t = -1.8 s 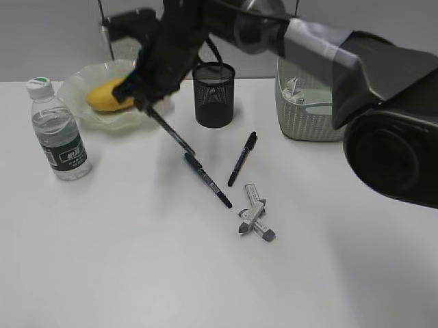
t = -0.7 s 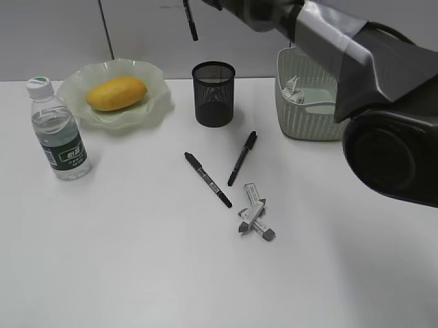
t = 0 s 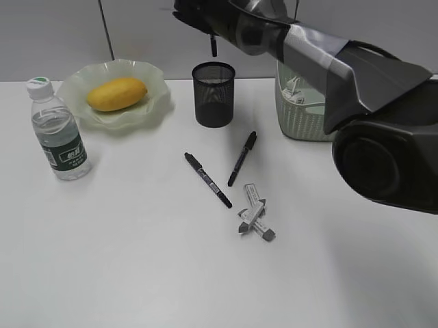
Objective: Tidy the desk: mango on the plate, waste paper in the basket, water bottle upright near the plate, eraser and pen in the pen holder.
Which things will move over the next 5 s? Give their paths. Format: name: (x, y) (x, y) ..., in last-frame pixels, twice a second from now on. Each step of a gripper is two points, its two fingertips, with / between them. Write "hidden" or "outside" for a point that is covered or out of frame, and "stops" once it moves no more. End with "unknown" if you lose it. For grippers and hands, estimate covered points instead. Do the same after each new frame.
black marker pen: (212, 25) (215, 57) (217, 78) (218, 87) stops
robot's right gripper: outside (207, 7)/(214, 6) (195, 10)/(215, 7) outside (143, 10)/(168, 3) outside outside outside outside outside outside

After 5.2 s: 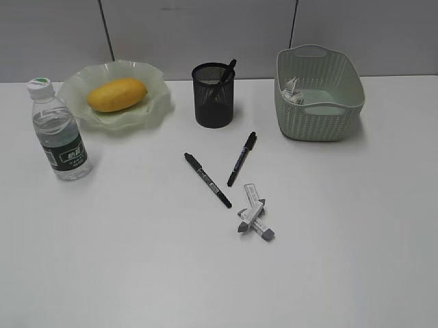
robot's left gripper: outside outside outside outside outside outside outside outside/(3, 127) (161, 80)/(198, 78) (241, 70)/(281, 73) (237, 107)/(272, 116)

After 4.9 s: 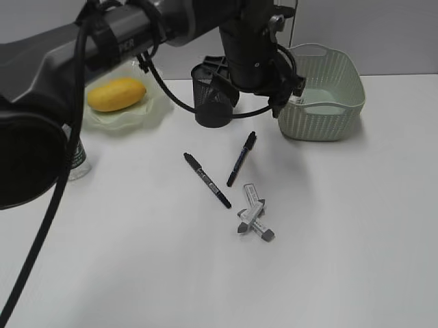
black marker pen: (242, 159) (242, 159) (242, 159) (242, 159) (242, 159) (241, 145) (239, 114) (237, 83) (234, 57) (231, 38) (228, 18)
robot's left gripper: (238, 102)/(275, 111) (235, 121)/(265, 129) (243, 129)/(272, 136) (237, 125)/(264, 130) (240, 133)/(265, 137) (241, 139)/(260, 142) (244, 142)/(250, 144) (245, 92)/(251, 93) (248, 6)/(255, 6) outside outside

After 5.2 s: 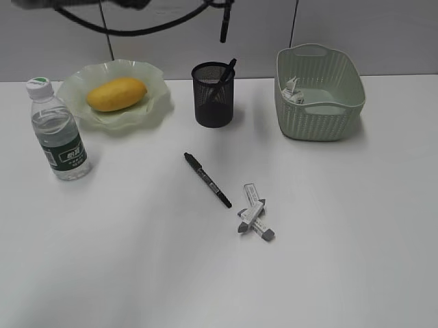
black marker pen: (227, 10) (220, 29) (213, 48) (211, 57) (210, 66) (210, 75) (213, 80) stops
robot's left gripper: outside outside outside (214, 11)/(218, 11) (209, 25)/(213, 25) (208, 32)/(212, 32) (197, 27)/(224, 27) outside (136, 23)/(165, 26) outside/(10, 74) outside

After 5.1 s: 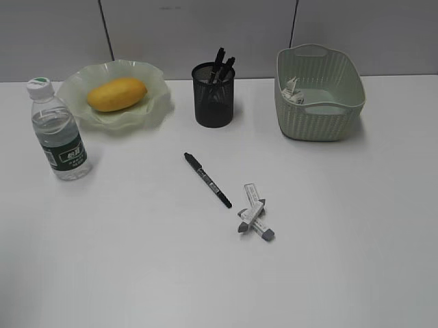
robot's right gripper: outside outside outside outside outside outside outside (414, 79)/outside (243, 86)/(266, 80) (183, 132)/(202, 124) (182, 149)/(200, 141)

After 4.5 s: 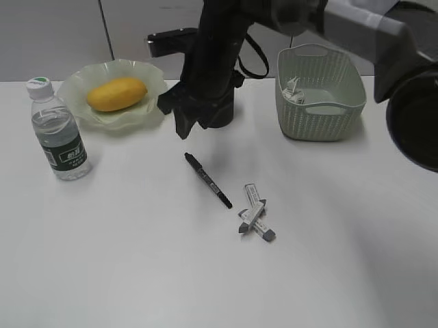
black marker pen: (208, 180) (208, 180) (208, 180) (209, 180) (208, 164) (197, 86) (182, 5) (187, 28) (195, 58) (203, 73) (208, 83)
robot's right gripper: (183, 131)/(202, 123) (182, 149)/(200, 141) (180, 154)/(197, 145) (182, 160)/(198, 151) (188, 162)/(194, 159) (167, 54)/(175, 51) outside outside (168, 19)/(174, 15) (171, 30)/(178, 25) (169, 44)/(185, 32)

